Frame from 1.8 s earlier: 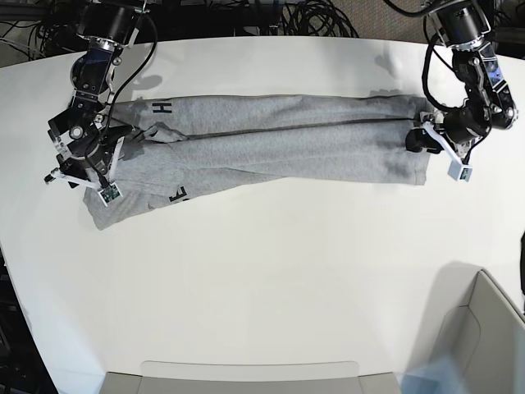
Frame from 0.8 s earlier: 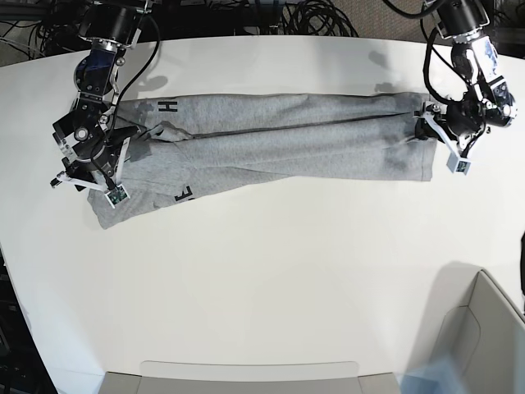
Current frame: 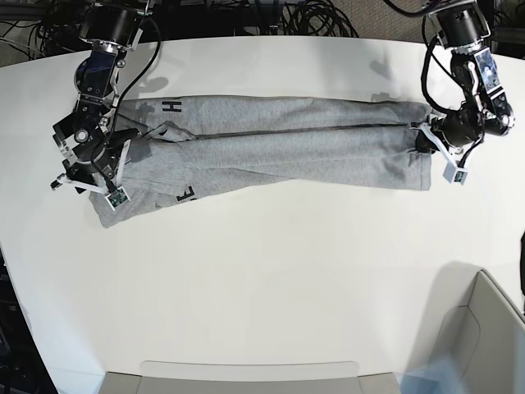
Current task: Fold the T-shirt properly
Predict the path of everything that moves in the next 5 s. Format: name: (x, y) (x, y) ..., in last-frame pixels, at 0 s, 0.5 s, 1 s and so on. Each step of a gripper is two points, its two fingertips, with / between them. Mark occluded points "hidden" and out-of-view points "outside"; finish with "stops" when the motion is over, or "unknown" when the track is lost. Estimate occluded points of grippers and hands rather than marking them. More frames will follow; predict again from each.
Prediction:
grey T-shirt with black lettering: (247, 148) (275, 150) (266, 151) (258, 151) (252, 151) stops
robot's left gripper: (397, 122)/(394, 122) (450, 136)/(447, 136) (476, 161)/(472, 160) (411, 161)/(407, 160) (340, 159)/(337, 156) (328, 152)/(324, 149) (327, 155)/(310, 143) (337, 162)/(328, 156) (308, 133)/(302, 128) (310, 125)/(303, 120) (307, 124)/(301, 118)
robot's right gripper: (109, 171)/(92, 181) (109, 171)/(92, 180) (109, 172)/(91, 181) (108, 175)/(91, 184) (109, 175)/(91, 184) (109, 175)/(91, 184) (109, 175)/(91, 184) (108, 177)/(90, 186) (109, 191)/(89, 198) (99, 146)/(81, 146) (131, 146)/(113, 149)

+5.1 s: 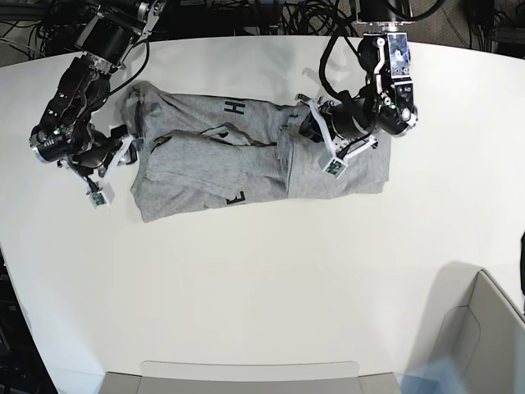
grey T-shirt with black lettering: (252, 152) (252, 152) (252, 152) (254, 151) (258, 150) (239, 159) (247, 166) (276, 162) (285, 162) stops
robot's left gripper: (305, 123)/(299, 118) (305, 123)/(299, 118) (307, 123)/(300, 118) (307, 123)/(301, 118) (309, 125)/(303, 120) (325, 150)/(317, 145) (398, 129)/(390, 125) (398, 123)/(390, 120) (398, 117)/(390, 114) stops
robot's right gripper: (135, 169)/(117, 173) (158, 168)/(141, 172) (146, 157)/(130, 158) (168, 155)/(154, 156) (186, 152)/(183, 153) (141, 179)/(138, 180) (169, 214)/(166, 216) (269, 179)/(266, 181) (308, 183)/(305, 186) (338, 153)/(324, 169) (377, 142)/(364, 168)

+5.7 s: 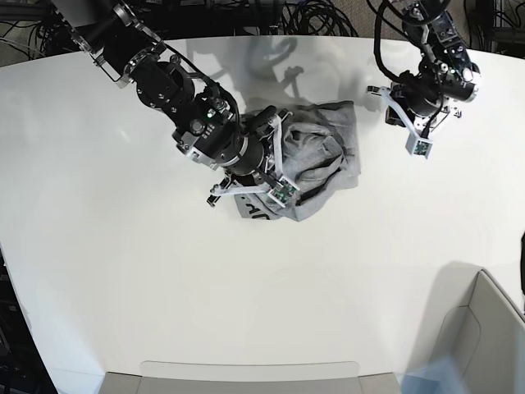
robot's left gripper: (391, 118)/(383, 115) (391, 117)/(383, 114) (392, 116)/(384, 112) (391, 115)/(383, 112) (389, 117)/(381, 114) (384, 117)/(376, 114) (332, 121)/(321, 114) (338, 127)/(322, 119) (325, 124)/(309, 115) (338, 122)/(320, 111) (328, 113)/(311, 102)
robot's right gripper: (271, 177)/(270, 177) (345, 116)/(344, 117) (298, 173)/(297, 173) (315, 222)/(315, 222) (349, 232)/(349, 232) (351, 212)/(351, 213) (190, 218)/(189, 219) (188, 181)/(187, 181) (196, 180)/(195, 180) (204, 172)/(203, 172) (203, 172)/(202, 172)

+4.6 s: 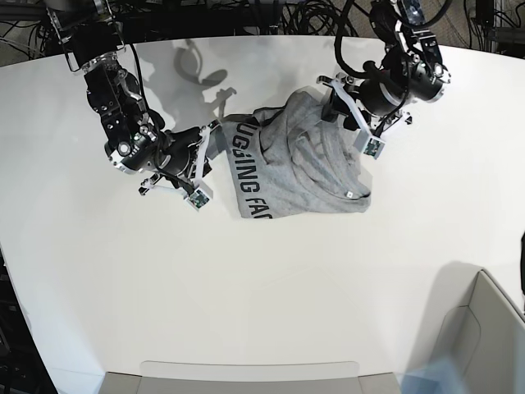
grey T-shirt with black lettering: (294, 160) (294, 160) (294, 160) (313, 155) stops
robot's left gripper: (338, 121)/(321, 111) (325, 116)/(308, 105) (317, 122)/(316, 121) (374, 129)/(373, 128) (405, 135)/(403, 134) (406, 106)/(406, 106) (416, 79)/(415, 79) (450, 27)/(450, 27) outside outside outside
robot's right gripper: (202, 172)/(201, 172) (202, 172)/(202, 172) (202, 172)/(201, 173) (202, 172)/(201, 173) (214, 170)/(212, 172) (215, 129)/(214, 130) (210, 46)/(209, 47) outside outside outside outside

